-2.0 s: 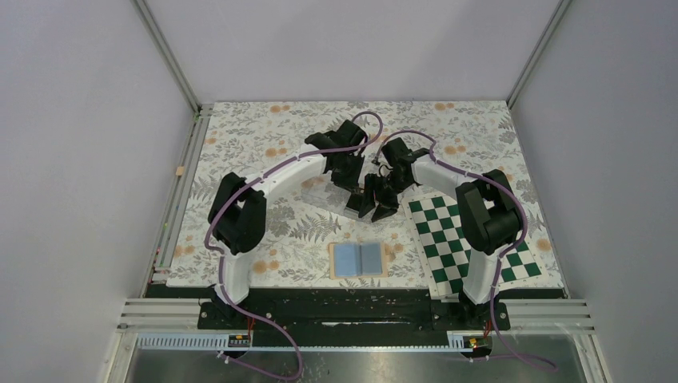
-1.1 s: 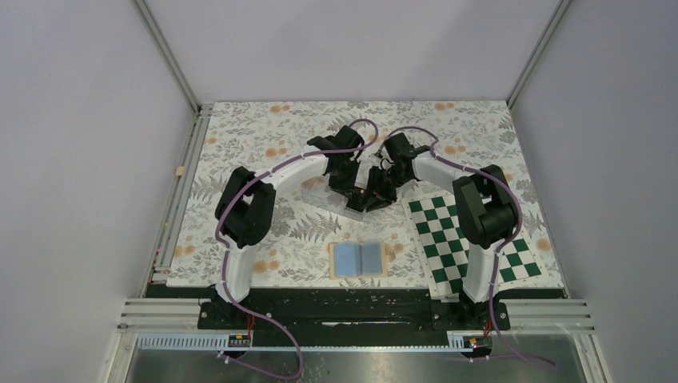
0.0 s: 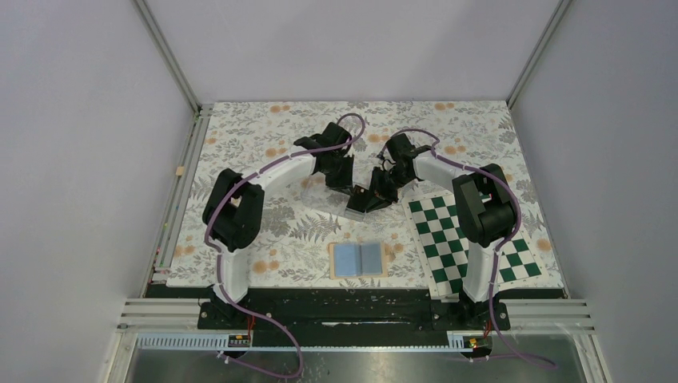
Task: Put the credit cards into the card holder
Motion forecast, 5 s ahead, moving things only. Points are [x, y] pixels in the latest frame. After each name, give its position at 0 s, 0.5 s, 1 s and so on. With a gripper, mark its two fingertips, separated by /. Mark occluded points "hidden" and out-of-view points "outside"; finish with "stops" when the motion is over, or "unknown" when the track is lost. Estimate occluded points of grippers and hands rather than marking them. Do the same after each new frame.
robot's left gripper: [353, 193]/[353, 193] [355, 192]/[356, 192] [359, 191]/[361, 191] [361, 191]/[364, 191] [356, 197]/[359, 197] [359, 197]/[363, 196] [364, 196]/[367, 195] [362, 208]/[366, 207] [357, 205]/[363, 204] [336, 190]/[343, 187] [332, 193]/[340, 191]
robot's right gripper: [363, 209]/[366, 211] [363, 209]/[366, 211] [363, 209]/[366, 211] [364, 210]/[366, 211] [365, 212]/[367, 214] [366, 214]/[368, 215] [365, 214]/[368, 215] [363, 211]/[367, 212] [363, 210]/[366, 212] [365, 192]/[371, 194] [367, 191]/[371, 192]

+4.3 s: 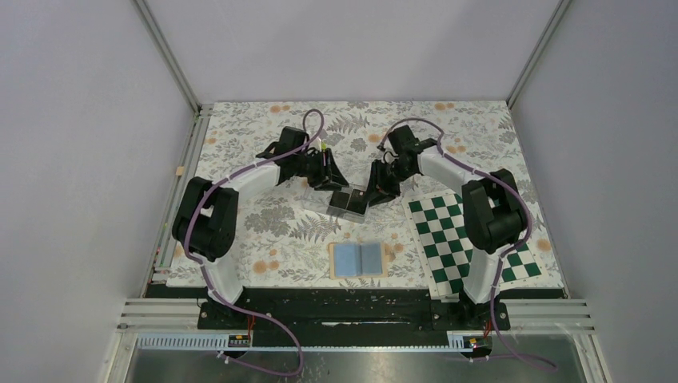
robot's left gripper: [342, 188]/[349, 185] [329, 190]/[338, 187] [347, 199]/[352, 197] stops
robot's right gripper: [363, 202]/[369, 205] [367, 189]/[370, 190] [367, 199]/[374, 201] [367, 203]/[374, 204] stops

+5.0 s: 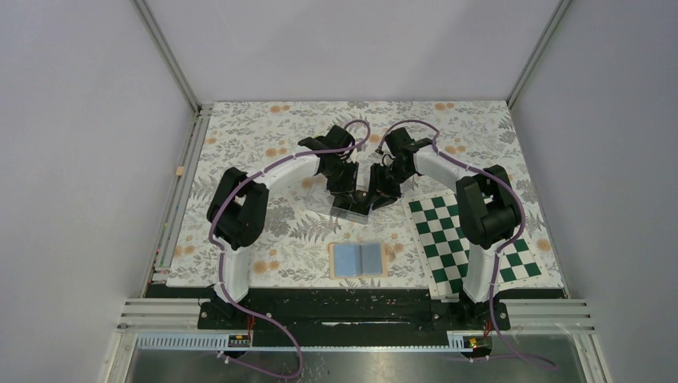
black credit card: [361, 202] [361, 202] [361, 202] [361, 202] [361, 202] [362, 202] [362, 201] [361, 197] [360, 192] [358, 188] [355, 193]

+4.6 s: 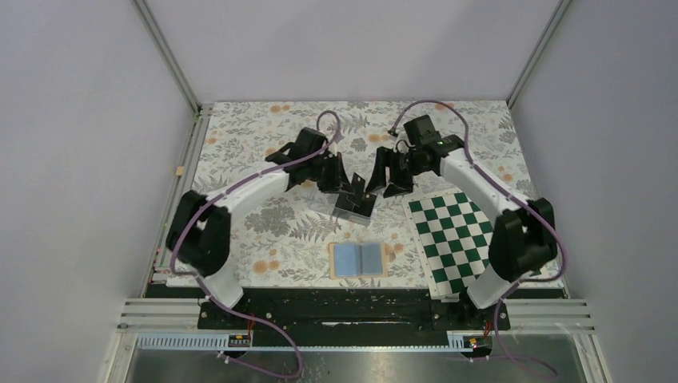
black credit card: [358, 186] [354, 195] [351, 204] [349, 207] [352, 216] [359, 233] [364, 247] [364, 250] [363, 255] [362, 259] [361, 262]
robot's left gripper: [354, 192]/[354, 192] [350, 209]/[350, 209] [345, 209]/[345, 209] [345, 212]/[345, 211] [344, 217]/[344, 214] [327, 238]/[333, 233] [323, 265]/[326, 263] [328, 266]/[330, 265] [333, 266]/[335, 266] stops
robot's right gripper: [367, 191]/[383, 195] [368, 203]/[375, 209] [363, 200]/[366, 206] [352, 207]/[353, 210] [352, 210]/[352, 210] [368, 244]/[368, 244] [367, 245]/[367, 245] [367, 247]/[367, 247] [364, 253]/[364, 253] [368, 260]/[368, 260] [361, 260]/[362, 261]

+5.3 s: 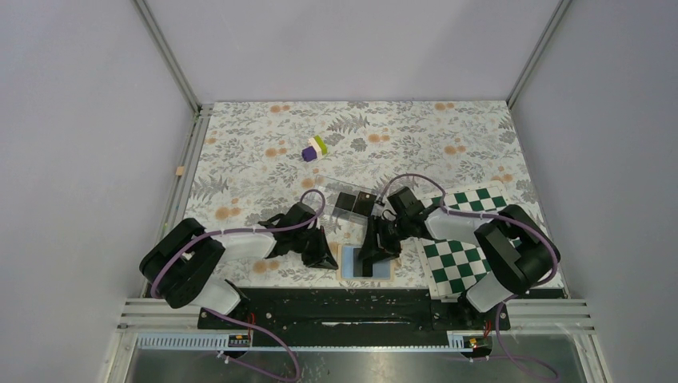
robot's left gripper: [337, 266]/[337, 266] [338, 267]/[339, 267] [336, 259]/[342, 257] [342, 256]/[349, 253] [347, 259]/[349, 259] [355, 256]/[358, 255] [376, 263]/[381, 261] [387, 244]/[392, 242] [345, 174]/[350, 171] [340, 202]/[345, 201] [343, 205]/[346, 204]
robot's right gripper: [359, 258]/[371, 261] [354, 265]/[361, 267] [354, 264]/[367, 266] [365, 271]/[367, 271] [365, 272]/[366, 272] [369, 265]/[374, 265] [388, 247]/[393, 248] [387, 242]/[394, 243] [361, 199]/[373, 203] [359, 206]/[369, 210] [361, 208]/[365, 209]

